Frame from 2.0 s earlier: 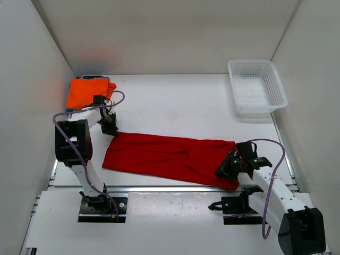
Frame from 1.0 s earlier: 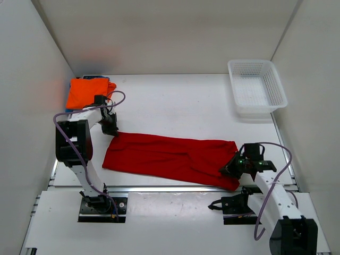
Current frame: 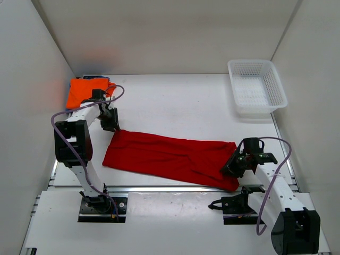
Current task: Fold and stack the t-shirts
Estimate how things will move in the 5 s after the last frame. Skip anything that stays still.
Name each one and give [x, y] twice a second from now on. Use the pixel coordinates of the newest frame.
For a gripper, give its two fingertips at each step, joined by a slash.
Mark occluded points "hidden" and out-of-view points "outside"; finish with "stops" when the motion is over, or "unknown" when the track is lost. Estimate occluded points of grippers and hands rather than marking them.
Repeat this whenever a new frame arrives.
red t-shirt: [173, 158] [173, 158] [173, 158] [173, 158] [171, 142] [160, 136] [160, 135] [159, 134] [156, 129] [152, 125] [151, 124]
left gripper: [114, 132]/[120, 130] [113, 136]/[117, 136] [112, 134]/[115, 134] [123, 130]/[126, 130] [113, 134]/[117, 134] [107, 140]/[112, 140] [99, 140]/[108, 141] [99, 141]/[108, 142] [97, 144]/[107, 145] [96, 147]/[106, 147] [97, 147]/[107, 147]
right gripper: [220, 171]/[225, 175] [223, 164]/[228, 168] [222, 153]/[227, 155] [219, 146]/[222, 147] [206, 120]/[209, 120] [202, 106]/[207, 107] [214, 124]/[221, 126] [205, 129]/[210, 131] [187, 133]/[194, 133] [170, 136]/[178, 135] [152, 153]/[163, 155]

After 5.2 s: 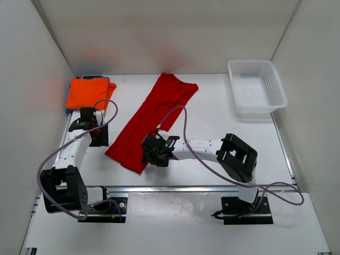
red t-shirt: [151, 124] [156, 125] [162, 126] [168, 127] [169, 127] [169, 127] [169, 127] [169, 129] [168, 130] [167, 131] [168, 128]
left gripper: [97, 147]/[107, 147] [107, 150]/[117, 149] [119, 152]/[128, 152] [131, 155]/[139, 155] [138, 163]/[146, 165] [139, 170]/[147, 171] [144, 170]/[152, 171] [143, 172]/[151, 172] [143, 173]/[150, 174] [143, 174]/[149, 175] [145, 169]/[150, 169]
right gripper: [143, 163]/[156, 166] [154, 164]/[167, 168] [171, 168]/[181, 172] [187, 171]/[196, 175] [180, 166]/[188, 169] [166, 168]/[174, 169] [166, 172]/[171, 173] [173, 172]/[179, 174] [180, 172]/[187, 174] [187, 171]/[195, 174] [185, 162]/[190, 164]

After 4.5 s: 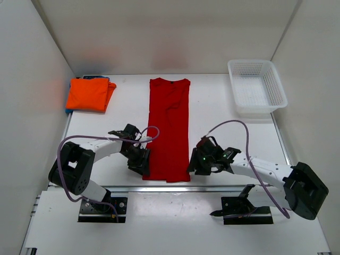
red t-shirt: [167, 132] [168, 128] [168, 125] [168, 115] [168, 112] stops
left gripper: [142, 175]/[149, 175] [145, 169]/[150, 170] [147, 163]/[150, 164] [149, 133]/[152, 133] [149, 119]/[152, 119] [143, 114]/[148, 113] [131, 109]/[139, 107] [127, 121]/[137, 118] [128, 121]/[137, 118] [130, 123]/[140, 121] [141, 136]/[149, 135]
right gripper: [187, 172]/[195, 174] [185, 162]/[191, 165] [183, 153]/[187, 156] [184, 129]/[188, 131] [184, 118]/[188, 120] [180, 119]/[184, 120] [174, 125]/[179, 124] [164, 126]/[169, 126] [167, 114]/[172, 115] [170, 100]/[174, 100] [182, 132]/[189, 134]

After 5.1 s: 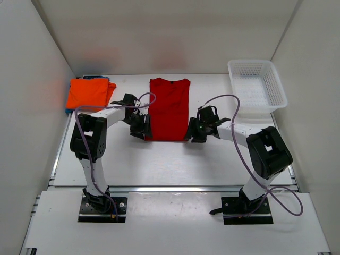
red t-shirt: [168, 111] [168, 111] [168, 113] [167, 125] [166, 129] [167, 128] [166, 123] [164, 120] [162, 119] stops
left gripper: [143, 139]/[151, 138] [146, 140]/[148, 140] [145, 142]/[148, 142] [140, 153]/[143, 153] [138, 146]/[140, 145] [141, 125]/[143, 124] [141, 115]/[143, 113] [138, 110]/[141, 107] [136, 106]/[141, 104] [137, 106]/[143, 105] [135, 117]/[145, 115]
right gripper: [184, 139]/[192, 142] [183, 138]/[189, 142] [186, 141]/[188, 143] [185, 151]/[187, 153] [185, 145]/[187, 147] [187, 123]/[189, 125] [183, 107]/[186, 109] [178, 97]/[182, 100] [172, 95]/[176, 97] [170, 95]/[175, 95] [177, 91]/[182, 91]

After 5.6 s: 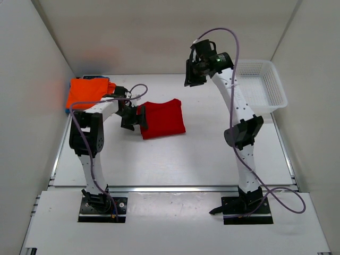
red t-shirt: [161, 119] [166, 120] [165, 116] [145, 101] [119, 92] [92, 89] [84, 92] [83, 95] stops
left gripper: [134, 130]/[147, 129] [144, 127]/[151, 126] [146, 117]/[149, 117] [132, 97]/[135, 97] [113, 80]/[116, 80] [83, 76]/[85, 76] [68, 80]/[77, 82] [86, 83]/[100, 88] [135, 111]/[149, 107] [165, 152]/[181, 136] [167, 169]/[184, 154]
right gripper: [185, 86]/[191, 87] [221, 77]/[229, 79] [246, 81]/[253, 84] [246, 90]/[253, 95] [246, 90]/[252, 94] [241, 86]/[247, 90] [235, 84]/[242, 88] [232, 84]/[239, 87] [235, 92]/[243, 96] [239, 108]/[249, 113] [238, 118]/[249, 123]

